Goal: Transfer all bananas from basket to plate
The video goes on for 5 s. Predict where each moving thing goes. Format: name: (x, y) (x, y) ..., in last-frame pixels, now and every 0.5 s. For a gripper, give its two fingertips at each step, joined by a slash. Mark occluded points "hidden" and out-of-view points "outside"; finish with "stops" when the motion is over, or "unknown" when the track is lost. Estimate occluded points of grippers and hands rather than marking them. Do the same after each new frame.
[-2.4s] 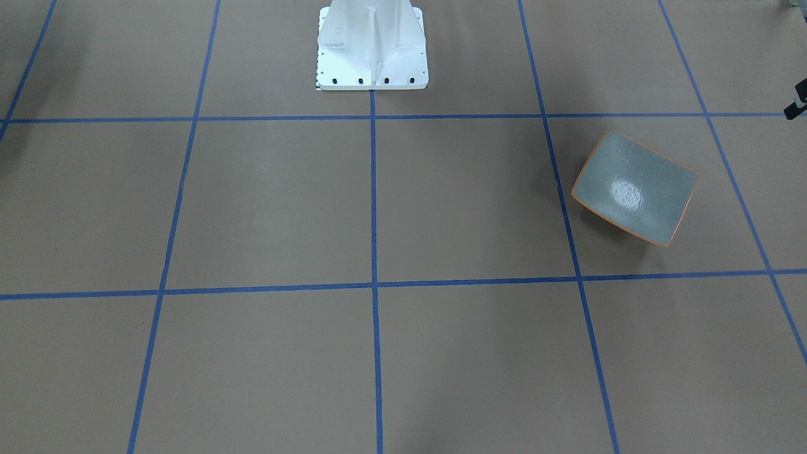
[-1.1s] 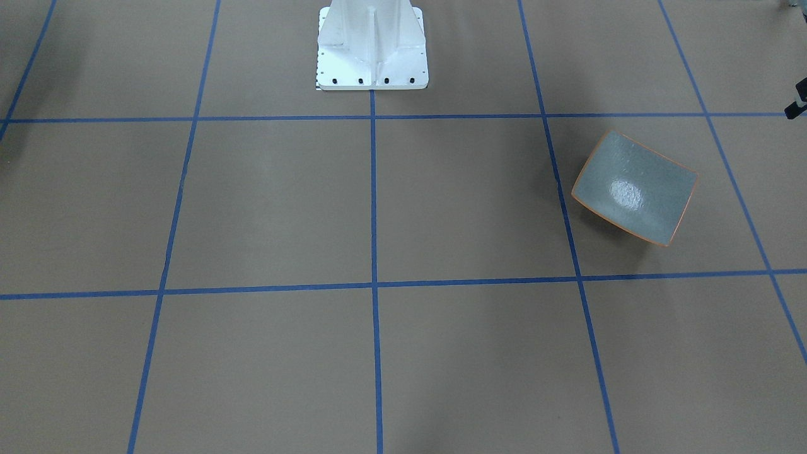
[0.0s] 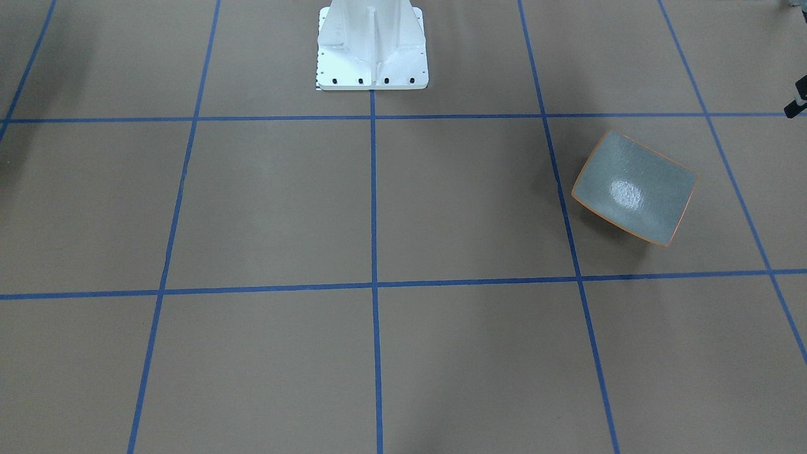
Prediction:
slim yellow banana: hidden hidden hidden hidden (30, 281) (120, 243) (210, 205) (288, 170) (305, 153) (316, 142) (320, 137)
robot's left gripper: outside/(787, 115) outside/(787, 113) outside/(788, 118) outside/(770, 138) (761, 159)/(715, 155) (691, 174)/(647, 174) (566, 188)/(533, 195) (488, 182)/(462, 195) (427, 169)/(412, 187) (389, 158)/(385, 176) (372, 146)/(365, 162)
robot's right gripper: outside outside outside outside (3, 218)/outside (170, 221)/(153, 221) (248, 174)/(235, 174) (293, 134)/(283, 135) (312, 115)/(304, 118) (321, 100)/(316, 105) (323, 95)/(320, 100)

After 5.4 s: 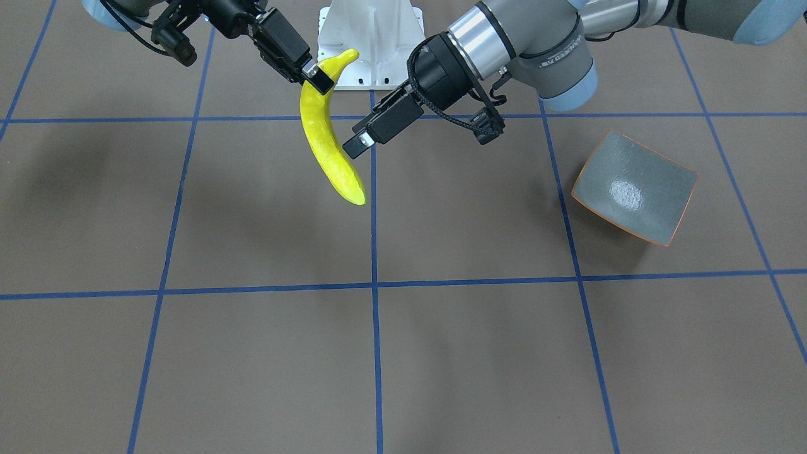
slim yellow banana: (323, 134) (328, 127) (331, 124) (332, 123) (332, 122) (346, 121) (375, 122) (422, 126) (505, 148) (587, 170) (628, 177)
robot's left gripper: (357, 135)/(349, 150) (346, 129)/(338, 143) (340, 128)/(332, 142) (337, 129)/(328, 141) (331, 133)/(325, 141) (330, 134)/(326, 140) (354, 137)/(349, 140) (419, 139)/(412, 138) (512, 168)/(503, 165) (591, 187)/(576, 184) (646, 190)/(629, 188)
robot's right gripper: (329, 91)/(326, 97) (334, 84)/(331, 91) (336, 82)/(333, 89) (337, 82)/(333, 89) (337, 82)/(334, 88) (331, 71)/(324, 87) (310, 69)/(305, 86) (254, 107)/(245, 120) (207, 144)/(181, 156) (151, 177)/(115, 187) (95, 183)/(53, 194)

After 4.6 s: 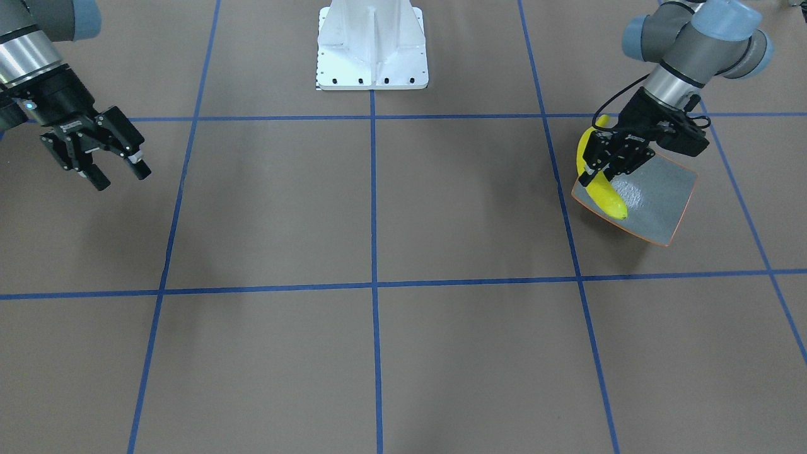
slim yellow banana: (596, 173) (632, 178) (655, 184) (650, 189) (646, 193) (642, 193) stops
robot's left gripper: (598, 188)/(584, 185) (650, 191)/(632, 188) (657, 199)/(640, 197) (650, 204)/(633, 202) (646, 206)/(629, 204) (655, 205)/(619, 201) (664, 199)/(623, 193) (724, 190)/(680, 181) (742, 185)/(697, 176) stops
robot's right gripper: (144, 179)/(107, 189) (91, 183)/(50, 193) (77, 181)/(35, 192) (70, 178)/(29, 189) (68, 178)/(28, 189) (67, 179)/(27, 189) (45, 176)/(3, 187) outside outside outside outside

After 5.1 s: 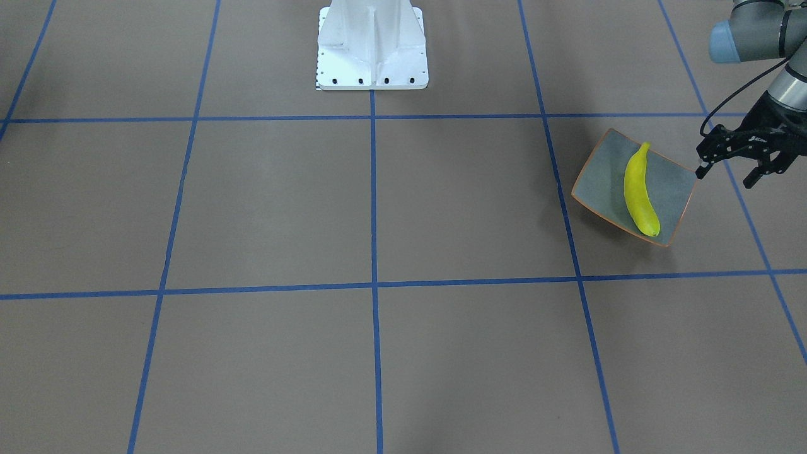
thick yellow banana: hidden hidden hidden hidden hidden hidden hidden hidden hidden (174, 209) (254, 179)
robot's left gripper: (743, 187)/(698, 178) (742, 187)/(698, 178) (742, 187)/(698, 178) (742, 187)/(698, 178) (738, 188)/(695, 179) (720, 195)/(680, 189) (688, 206)/(654, 202) (673, 210)/(640, 206) (665, 212)/(633, 209) (605, 209)/(578, 208) (514, 179)/(491, 180)
robot's right gripper: outside outside outside outside outside outside outside outside (62, 222)/(46, 221) (203, 197)/(191, 199) (290, 161)/(281, 167)

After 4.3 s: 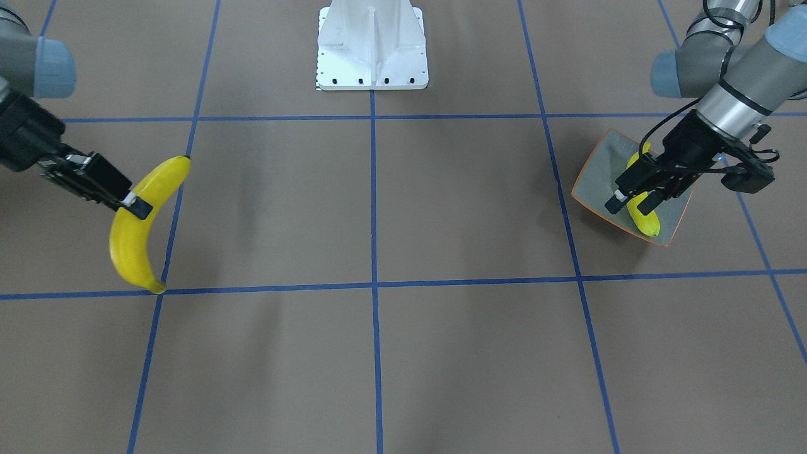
thick yellow banana: (137, 223) (218, 193) (298, 162) (336, 141) (357, 123) (360, 111) (363, 97) (365, 84) (367, 82) stops
robot's left gripper: (640, 212)/(611, 210) (557, 196)/(532, 197) (475, 160)/(451, 159) (441, 139)/(417, 133) (428, 124)/(409, 116) (399, 117)/(383, 107) (388, 113)/(374, 98) (385, 112)/(375, 95) (380, 112)/(371, 93) (375, 112)/(367, 93) (373, 113)/(365, 96)
robot's right gripper: (143, 215)/(129, 215) (257, 174)/(246, 179) (316, 148)/(308, 155) (348, 123)/(343, 132) (359, 112)/(357, 123) (362, 101)/(361, 115) (361, 81)/(364, 98) (363, 70)/(367, 86) (363, 69)/(368, 85) (366, 68)/(371, 84) (368, 64)/(374, 80)

